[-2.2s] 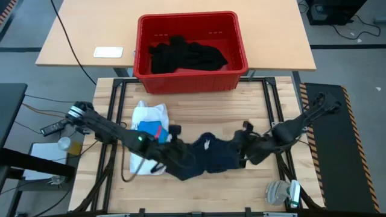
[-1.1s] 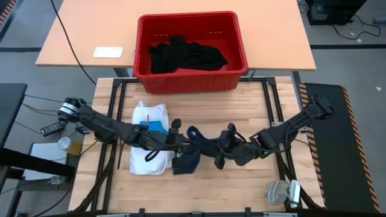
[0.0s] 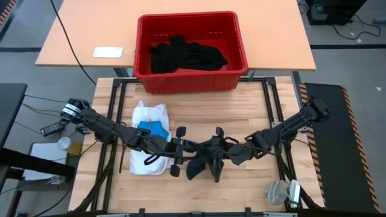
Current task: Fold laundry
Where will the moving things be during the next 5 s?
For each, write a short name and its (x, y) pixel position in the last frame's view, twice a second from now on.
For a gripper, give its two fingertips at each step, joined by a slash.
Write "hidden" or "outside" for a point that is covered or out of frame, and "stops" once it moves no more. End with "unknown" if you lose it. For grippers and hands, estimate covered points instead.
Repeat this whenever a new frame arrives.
navy underwear: (203, 159) (202, 160) (200, 161) (199, 162) (199, 163) (199, 163) (200, 159) (201, 142) (202, 125) stops
robot's left gripper: (199, 149)/(199, 156) (199, 150)/(198, 157) (199, 148)/(198, 155) (189, 153)/(187, 159) (190, 148)/(189, 159) (195, 142)/(195, 158) (197, 152)/(197, 154) (199, 135)/(199, 136) (198, 111)/(198, 112) stops
robot's right gripper: (197, 157)/(198, 146) (195, 155)/(197, 146) (196, 151)/(197, 148) (198, 151)/(198, 148) (199, 156)/(200, 153) (200, 158)/(200, 155) (200, 165)/(199, 162) (218, 153)/(220, 140) (210, 159)/(211, 148) (197, 149)/(199, 141) (196, 139)/(199, 133)

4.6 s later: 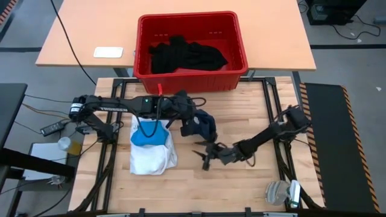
navy underwear: (202, 124) (203, 123) (206, 109) (205, 116) (207, 132) (208, 137) (208, 139) (209, 142) stops
robot's left gripper: (198, 111)/(198, 112) (197, 114)/(197, 115) (202, 102)/(202, 103) (199, 115)/(199, 116) (197, 139)/(197, 140) (196, 145)/(196, 146) (197, 147)/(197, 148) (201, 140)/(201, 142) (205, 133)/(205, 135) (208, 133)/(207, 135) (208, 131)/(208, 136)
robot's right gripper: (193, 151)/(195, 143) (201, 135)/(204, 130) (209, 114)/(213, 110) (207, 113)/(210, 109) (210, 149)/(211, 143) (215, 155)/(216, 150) (208, 139)/(210, 134) (203, 151)/(205, 146) (203, 156)/(204, 150) stops

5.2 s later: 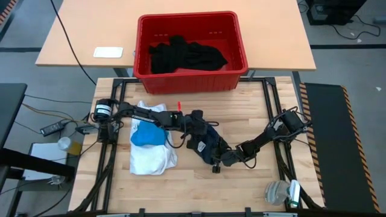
robot's left gripper: (207, 127)/(205, 137) (203, 136)/(201, 146) (204, 140)/(203, 147) (203, 141)/(201, 148) (202, 141)/(201, 148) (202, 140)/(201, 147) (199, 140)/(199, 147) stops
robot's right gripper: (203, 157)/(204, 151) (203, 157)/(204, 151) (203, 156)/(204, 151) (203, 156)/(204, 150) (218, 158)/(220, 150) (216, 150)/(219, 142) (208, 149)/(210, 143) (207, 144)/(209, 138) (208, 142)/(210, 136) (211, 139)/(214, 133) (207, 142)/(209, 136)

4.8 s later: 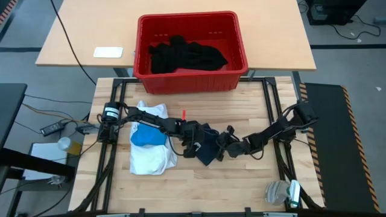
navy underwear: (206, 143) (206, 143) (203, 137) (203, 138) (203, 138) (203, 140) (201, 140) (201, 143) (200, 146) stops
robot's left gripper: (199, 140)/(198, 147) (200, 138)/(199, 146) (202, 149)/(198, 156) (202, 144)/(198, 154) (200, 146)/(197, 151) (198, 149)/(197, 149) (198, 149)/(198, 149) (199, 148)/(199, 148) (198, 153)/(198, 153) (195, 154)/(193, 162) (195, 148)/(194, 160)
robot's right gripper: (210, 142)/(212, 136) (210, 146)/(212, 140) (209, 140)/(212, 135) (207, 141)/(210, 137) (206, 142)/(209, 138) (207, 156)/(208, 149) (203, 161)/(204, 148) (202, 159)/(204, 146) (202, 153)/(204, 145) (203, 151)/(203, 149) (202, 151)/(203, 150)

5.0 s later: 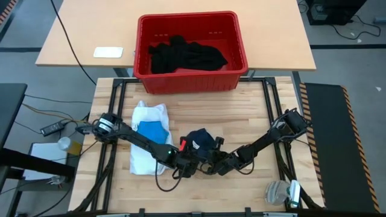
navy underwear: (198, 145) (198, 148) (191, 147) (175, 139) (158, 128) (154, 128) (153, 133) (150, 137) stops
robot's left gripper: (195, 148)/(194, 160) (195, 146)/(194, 150) (193, 148)/(193, 148) (181, 131)/(181, 132) (160, 118)/(159, 118) (146, 121)/(146, 122) (148, 138)/(148, 141) (145, 139)/(146, 151) (152, 142)/(151, 156) (150, 140)/(149, 152) (149, 140)/(148, 148)
robot's right gripper: (202, 151)/(203, 150) (200, 155)/(200, 154) (206, 159)/(207, 149) (213, 158)/(216, 147) (212, 158)/(215, 148) (211, 159)/(214, 149) stops

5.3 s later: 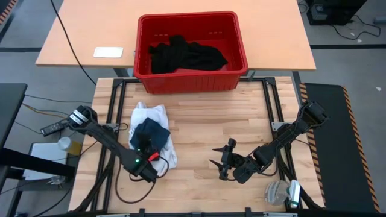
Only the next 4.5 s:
navy underwear: (150, 137) (149, 131) (149, 121) (150, 130) (151, 138) stops
robot's left gripper: (150, 140)/(149, 144) (147, 129)/(147, 130) (142, 113)/(142, 113) (148, 138)/(148, 139) (150, 148)/(149, 158) (152, 131)/(152, 141) (149, 131)/(150, 139) (174, 125)/(175, 134) (169, 109)/(171, 116) (166, 90)/(168, 96)
robot's right gripper: (210, 159)/(213, 150) (209, 159)/(212, 149) (209, 159)/(212, 149) (209, 159)/(212, 149) (209, 159)/(212, 149) (209, 159)/(212, 149) (208, 159)/(211, 149) (205, 155)/(208, 146) (188, 116)/(190, 109) (189, 65)/(192, 60)

